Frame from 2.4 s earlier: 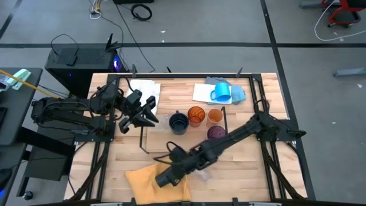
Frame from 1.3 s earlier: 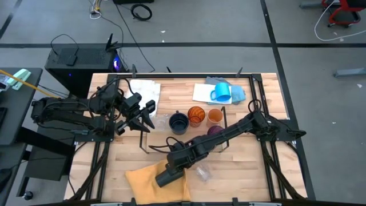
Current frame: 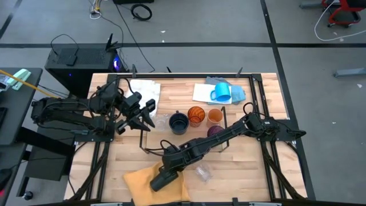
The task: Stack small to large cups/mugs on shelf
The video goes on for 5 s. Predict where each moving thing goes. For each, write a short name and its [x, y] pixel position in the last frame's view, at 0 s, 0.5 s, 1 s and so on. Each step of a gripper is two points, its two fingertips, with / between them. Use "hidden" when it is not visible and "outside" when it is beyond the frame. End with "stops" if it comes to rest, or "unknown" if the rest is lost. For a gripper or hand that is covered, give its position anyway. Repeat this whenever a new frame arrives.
black tumbler: [163, 179] [167, 174] [171, 170] [175, 166] [179, 157] [184, 139] [199, 123] [217, 108] [233, 94] [244, 84] [253, 76]
orange cloth: [157, 185] [165, 178] [169, 173] stops
robot's left gripper: [154, 127]/[150, 130] [155, 125]/[151, 129] [155, 125]/[151, 129] [154, 125]/[150, 128] [156, 121]/[152, 124] [157, 117]/[153, 120] [157, 115]/[154, 119] [161, 104]/[158, 107] [163, 93]/[162, 96] [164, 88]/[163, 91] [164, 87]/[163, 90]
robot's right gripper: [169, 173]/[171, 172] [167, 173]/[167, 173] [168, 168]/[168, 168] [179, 160]/[179, 160] [181, 154]/[181, 154] [189, 134]/[189, 134] [199, 130]/[199, 130] [237, 96]/[237, 96] [256, 88]/[256, 88] [267, 79]/[267, 79] [270, 85]/[270, 85]

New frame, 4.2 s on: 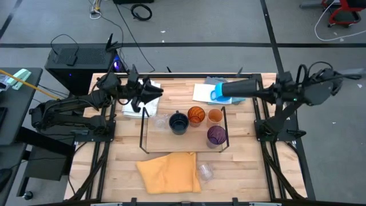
black tumbler: [239, 88] [248, 81] [248, 83] [230, 91] [202, 90] [197, 108] [191, 126] [190, 136] [191, 139] [194, 140] [195, 139]
robot's right gripper: [253, 94]/[253, 94] [277, 76]/[277, 76] [265, 94]/[265, 94] [248, 98]/[248, 98] [217, 92]/[217, 92] [203, 105]/[203, 105] [198, 125]/[198, 125] [194, 136]/[194, 136] [194, 141]/[194, 141] stops

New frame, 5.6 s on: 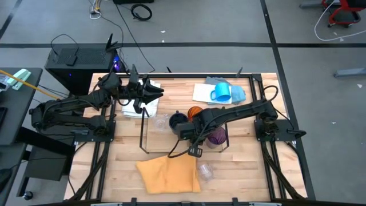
robot's left gripper: [164, 91]/[163, 94] [164, 91]/[163, 94] [164, 91]/[163, 95] [164, 91]/[163, 94] [164, 91]/[163, 94] [164, 91]/[163, 94] [164, 91]/[163, 94] [164, 87]/[163, 91] [163, 82]/[162, 86] [161, 76]/[161, 80] [161, 76]/[161, 79]
robot's right gripper: [194, 142]/[194, 142] [195, 145]/[195, 144] [195, 146]/[196, 143] [195, 144]/[196, 140] [198, 144]/[199, 141] [210, 150]/[211, 146] [219, 127]/[220, 124] [238, 108]/[239, 106] [229, 109]/[230, 108] [227, 105]/[229, 103] [229, 100]/[232, 98]

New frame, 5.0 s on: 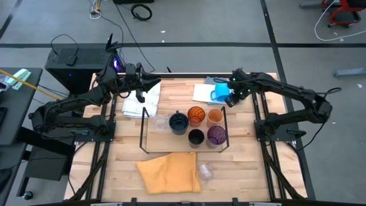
bright blue mug: [221, 92] [221, 91] [221, 91] [221, 91] [221, 92] [221, 92] [221, 90] [221, 88] [218, 86] [215, 82] [215, 79]
robot's right gripper: [229, 100]/[232, 98] [224, 98]/[228, 96] [222, 90]/[225, 88] [225, 90]/[228, 88] [226, 100]/[229, 99] [226, 99]/[229, 97] [227, 93]/[230, 91] [223, 85]/[227, 83] [215, 87]/[218, 85] [212, 76]/[215, 74] [213, 78]/[216, 76]

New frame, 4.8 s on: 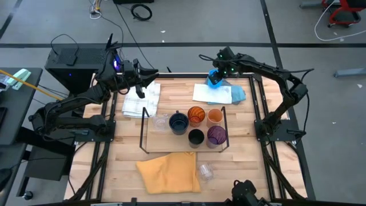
bright blue mug: [215, 79] [215, 79] [215, 79] [215, 79] [215, 80] [215, 76] [212, 81] [207, 114] [193, 161] [169, 180] [154, 156]
robot's left gripper: [158, 71]/[159, 74] [159, 71]/[159, 74] [159, 71]/[159, 74] [159, 71]/[159, 74] [159, 71]/[159, 74] [159, 73]/[159, 75] [159, 73]/[159, 75] [159, 73]/[159, 76] [160, 87]/[159, 89] [155, 103]/[153, 106] [142, 113]/[141, 116]
robot's right gripper: [212, 78]/[215, 76] [213, 77]/[216, 76] [218, 72]/[222, 71] [220, 72]/[224, 70] [219, 76]/[224, 74] [219, 75]/[219, 75] [214, 70]/[215, 70] [213, 107]/[213, 107] [203, 157]/[203, 157] [172, 170]/[173, 170] [161, 145]/[161, 145]

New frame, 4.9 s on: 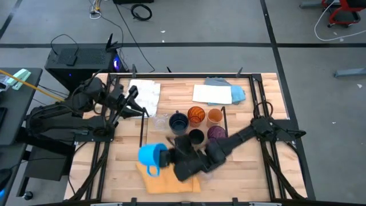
bright blue mug: [153, 157] [161, 151] [168, 157] [168, 156] [169, 154] [170, 153] [173, 150] [174, 148] [174, 146] stops
robot's left gripper: [145, 111]/[144, 114] [138, 116]/[136, 119] stops
robot's right gripper: [161, 150]/[161, 150] [170, 149]/[170, 149] [179, 154]/[179, 154] [178, 157]/[178, 157] [179, 156]/[179, 156] [179, 151]/[180, 151] [183, 151]/[183, 151] [183, 150]/[184, 150] [181, 147]/[181, 148] stops

